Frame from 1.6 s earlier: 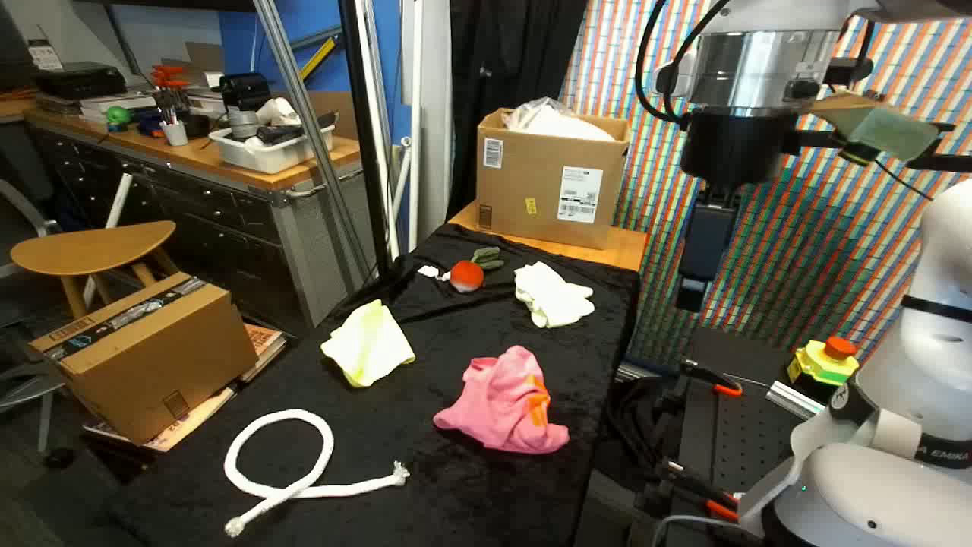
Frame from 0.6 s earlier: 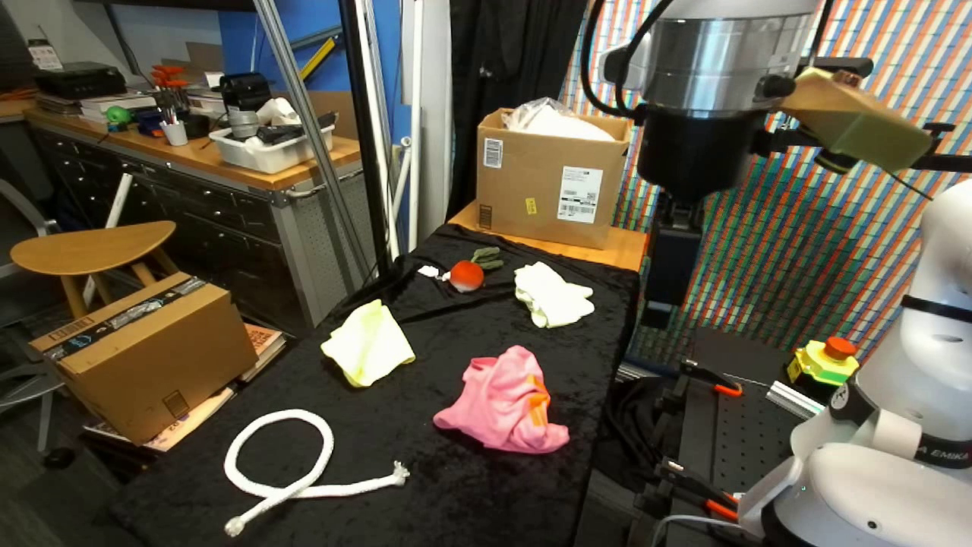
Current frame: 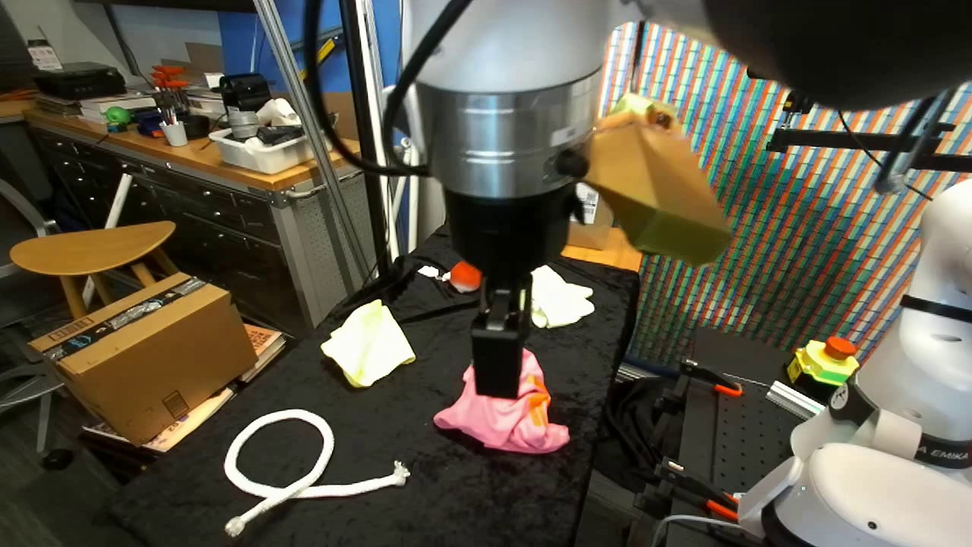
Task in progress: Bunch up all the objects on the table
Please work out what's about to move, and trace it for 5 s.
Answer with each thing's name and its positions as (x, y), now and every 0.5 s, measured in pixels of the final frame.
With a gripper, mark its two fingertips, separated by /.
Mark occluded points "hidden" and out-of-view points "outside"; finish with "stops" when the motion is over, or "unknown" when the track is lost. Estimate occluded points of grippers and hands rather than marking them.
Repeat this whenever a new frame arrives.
gripper: (513, 303)/(502, 384) (397, 379)/(378, 467) (326, 434)/(302, 517) (299, 451)/(288, 529) (297, 459)/(296, 528) (303, 455)/(303, 516) (297, 475)/(306, 534) (282, 472)/(289, 532) (273, 471)/(276, 530) (272, 484)/(274, 524) (266, 497)/(267, 504)

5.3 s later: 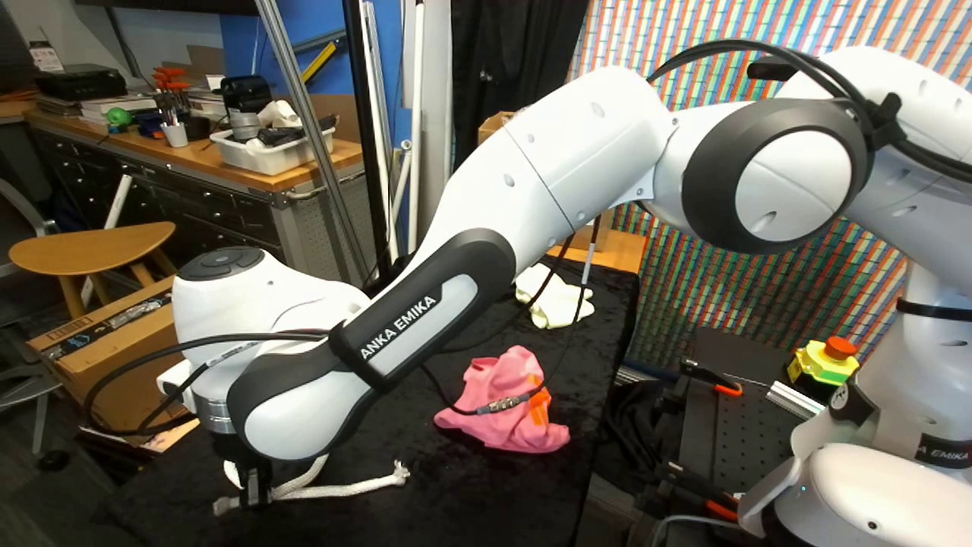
white rope: (296, 466) (285, 457) (288, 424) (341, 378) (407, 359) (490, 316) (528, 299) (551, 301) (539, 334) (518, 365) (494, 392)
gripper: (263, 495)/(263, 502) (228, 448)/(226, 455) (233, 342)/(228, 348) (302, 245)/(296, 249) (407, 171)/(400, 172) (525, 130)/(518, 128) (592, 111)/(585, 109) (615, 132)/(608, 130) (579, 239)/(573, 241) (508, 326)/(503, 332) (432, 366)/(427, 372)

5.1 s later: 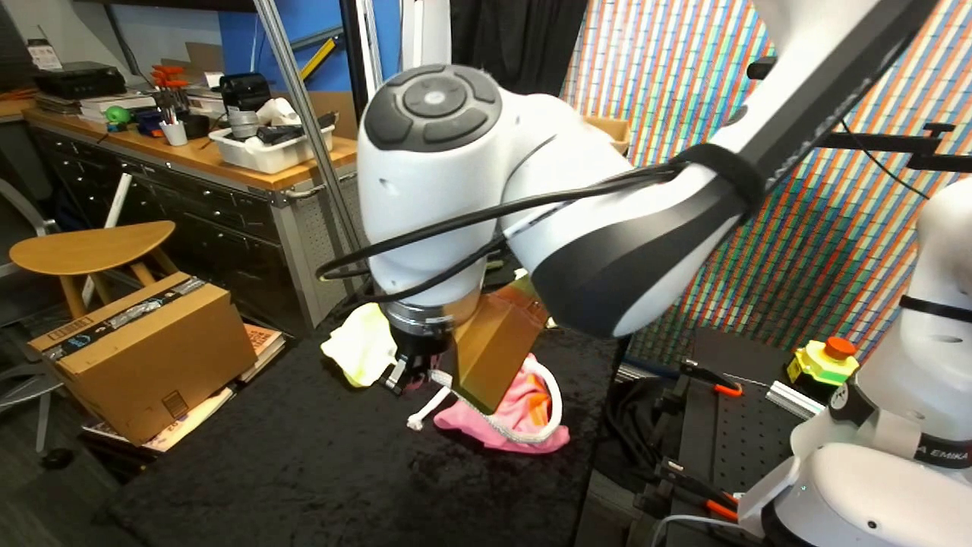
gripper: (426, 367)/(421, 373) (417, 364)/(412, 369) (454, 361)/(449, 364) (474, 377)/(460, 384) (479, 363)/(438, 381) (457, 336)/(409, 354) (408, 315)/(357, 338) (376, 320)/(326, 345) (380, 329)/(334, 352) (381, 342)/(337, 365) (378, 348)/(335, 370)

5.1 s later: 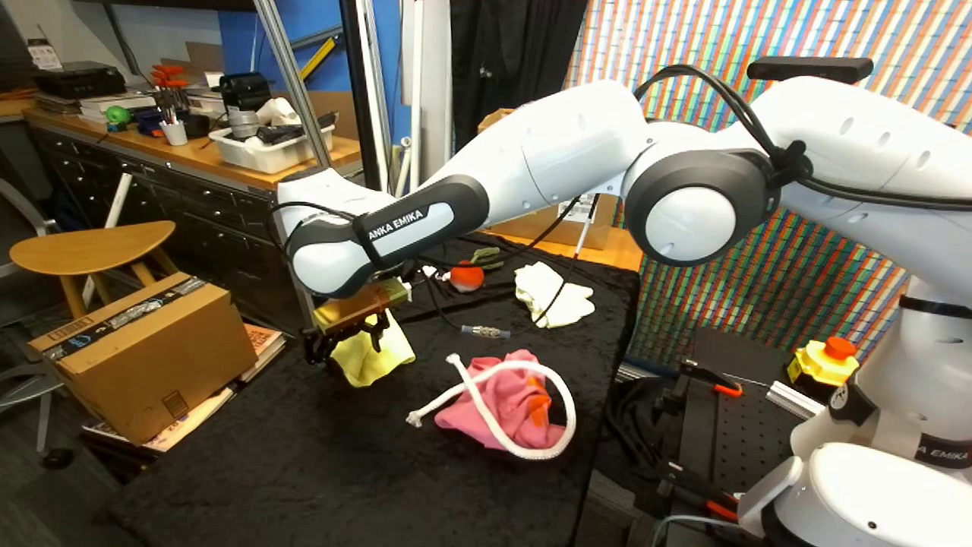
yellow cloth: (368, 345) (369, 346) (369, 346) (362, 343) (360, 333) (392, 328) (425, 323) (470, 322) (516, 333) (514, 353) (507, 384)
gripper: (377, 348)/(335, 370) (363, 354)/(344, 363) (356, 355)/(353, 357) (343, 352)/(340, 354) (334, 322)/(331, 324) (357, 302)/(353, 304) (411, 286)/(408, 287) (501, 281)/(498, 283) (564, 303)/(562, 305) (557, 327)/(556, 330) (553, 333)/(546, 354)

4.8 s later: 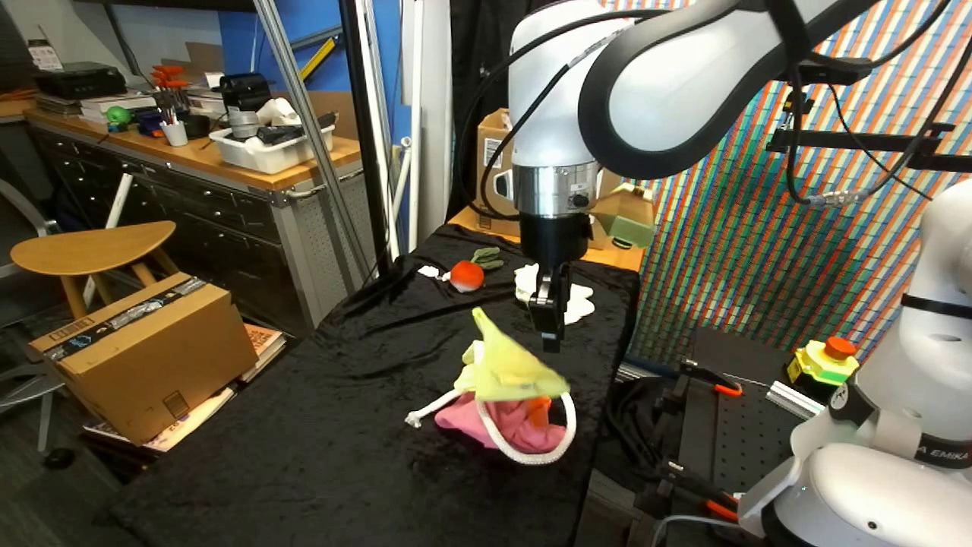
yellow cloth: (506, 369) (510, 405) (512, 427) stops
gripper: (555, 336)/(551, 348) (545, 322)/(532, 354) (510, 298)/(477, 327) (485, 267)/(447, 284) (486, 260)/(448, 272) (485, 266)/(448, 275) stops

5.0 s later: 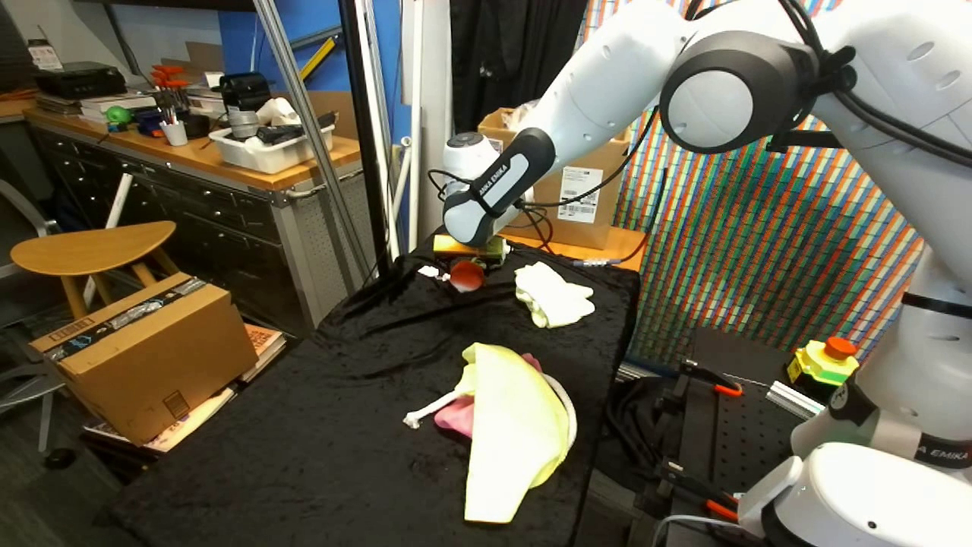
red plush radish with green leaves: (472, 270) (471, 271) (470, 272) (468, 272) (461, 276) (448, 286) (434, 296) (441, 331) (438, 359) (429, 378) (419, 393)
gripper: (487, 272)/(452, 271) (484, 275)/(449, 274) (475, 278)/(454, 278) (467, 277)/(460, 277) (456, 277)/(449, 278) (438, 279)/(430, 281) (441, 299)/(434, 303) (452, 329)/(448, 334) (456, 350)/(455, 357) (440, 375)/(440, 382) (440, 394)/(438, 401)

